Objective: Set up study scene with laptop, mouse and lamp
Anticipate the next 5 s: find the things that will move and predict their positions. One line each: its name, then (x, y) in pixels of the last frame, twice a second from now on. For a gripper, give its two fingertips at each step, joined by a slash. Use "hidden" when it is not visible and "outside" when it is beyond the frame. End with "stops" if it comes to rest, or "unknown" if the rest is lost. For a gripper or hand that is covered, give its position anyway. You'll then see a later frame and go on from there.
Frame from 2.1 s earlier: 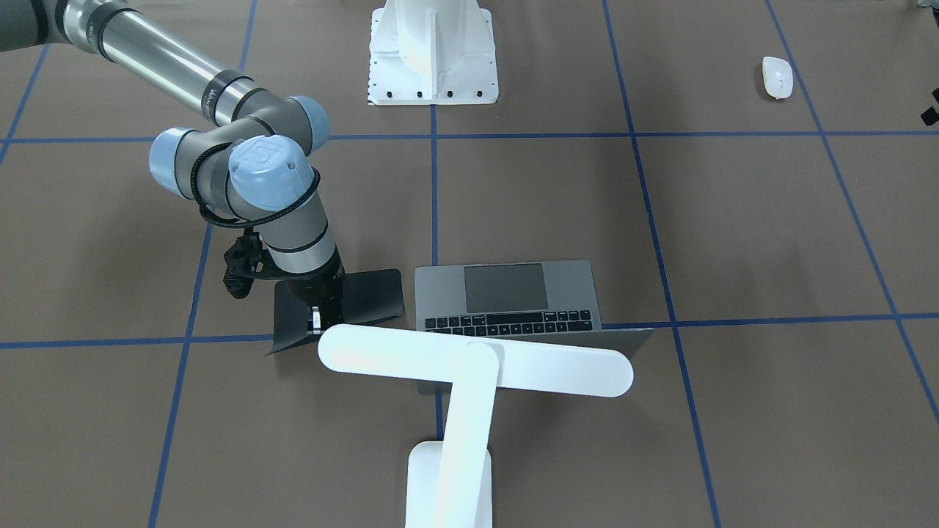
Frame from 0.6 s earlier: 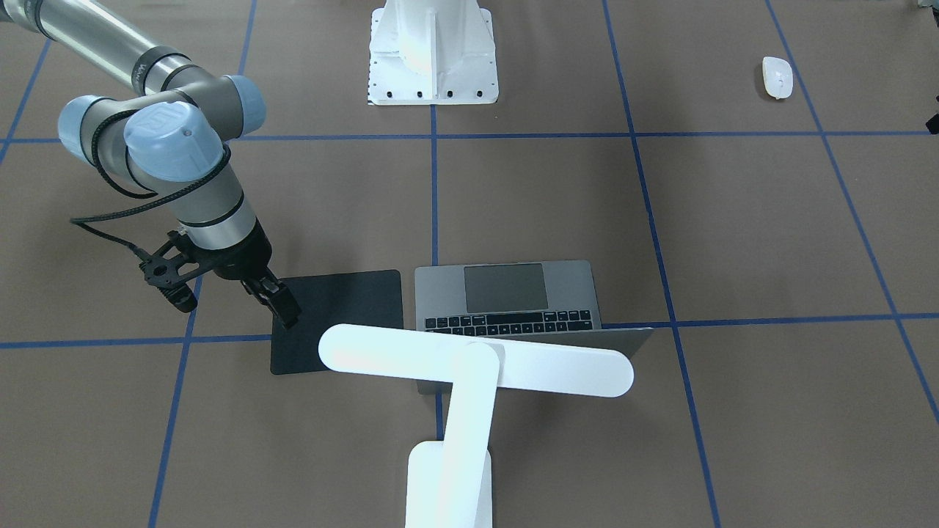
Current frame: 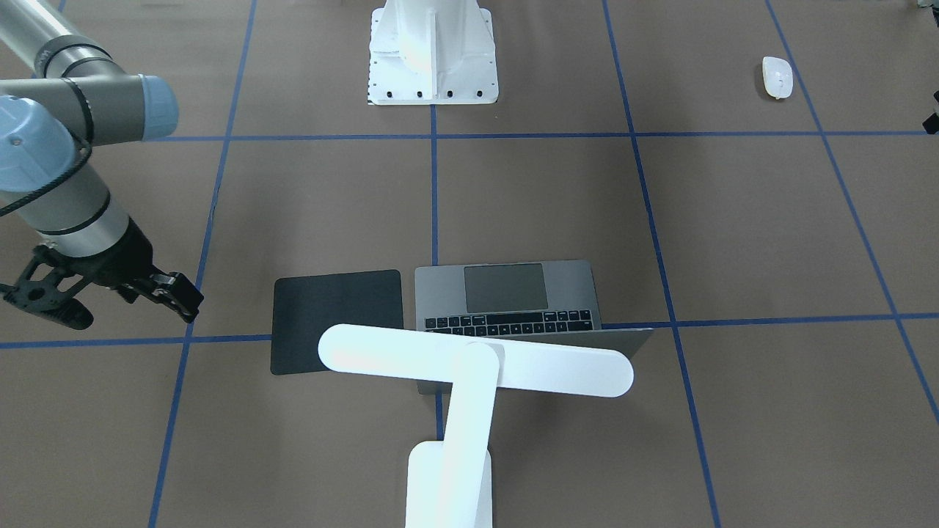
robot's left gripper: outside/(929, 130) outside/(893, 120) (908, 119)/(859, 107) (892, 81)/(846, 71) (875, 58)/(831, 50) (864, 58)/(820, 49) (830, 73)/(786, 65) (835, 75)/(792, 67) (841, 77)/(799, 69) (822, 73)/(781, 66) (801, 67)/(760, 61)
robot's right gripper: (193, 317)/(140, 299) (48, 285)/outside outside outside stops

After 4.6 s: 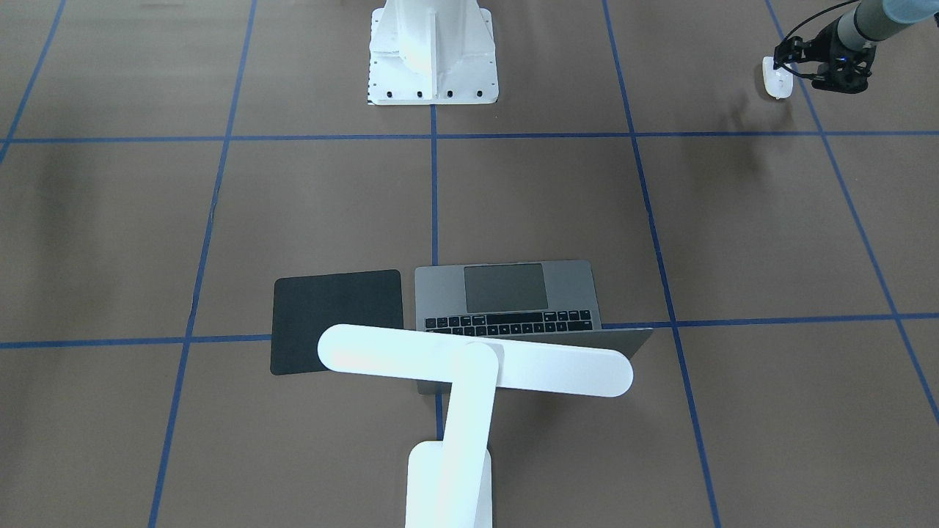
white computer mouse: (778, 78) (778, 78) (778, 78) (778, 78) (775, 76) (768, 72) (758, 67) (737, 71) (695, 99) (653, 126) (595, 136)
robot's left gripper: (813, 70)/(772, 65) (800, 67)/(759, 61) (797, 70)/(756, 65) (796, 75)/(756, 70) (792, 76)/(760, 72) (784, 75)/(758, 71) (763, 61)/(738, 56) (745, 64)/(720, 58) (706, 87)/(680, 82) (661, 119)/(633, 116) (585, 132)/(553, 131)

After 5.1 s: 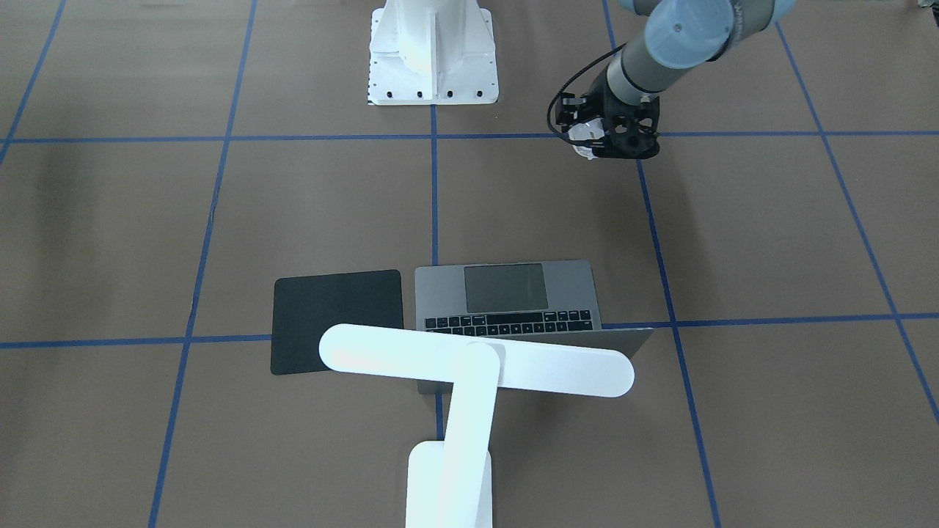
white computer mouse: (587, 138) (505, 156) (447, 199) (393, 245) (342, 289) (342, 297) (343, 304) stops
robot's left gripper: (574, 134)/(541, 133) (499, 157)/(463, 158) (417, 203)/(380, 207) (384, 245)/(348, 250) (371, 277)/(336, 284) (357, 281)/(322, 288) (353, 291)/(318, 297) (358, 298)/(319, 305) (365, 295)/(312, 304) (363, 293)/(308, 299) (387, 259)/(331, 262)

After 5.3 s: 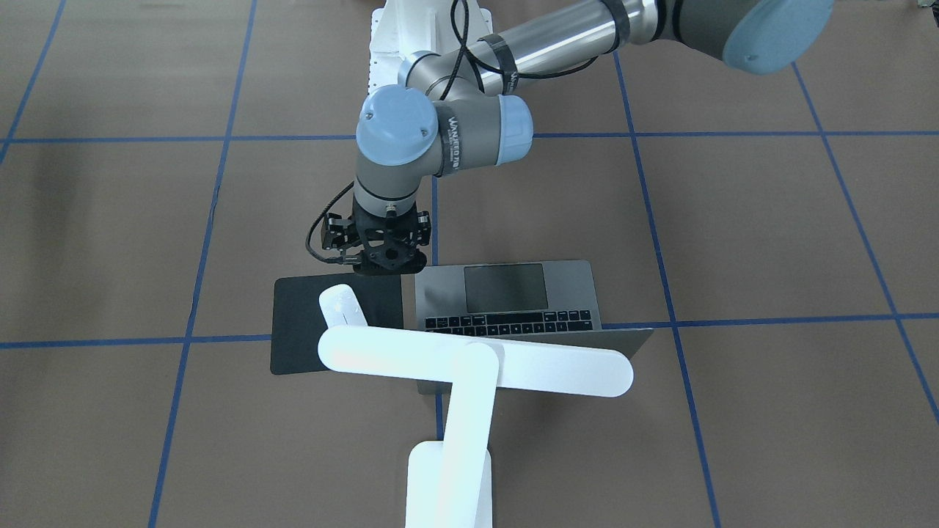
robot's left gripper: (444, 234)/(389, 232) (572, 194)/(515, 183) (713, 199)/(655, 182) (892, 194)/(829, 175) outside outside outside outside outside outside outside

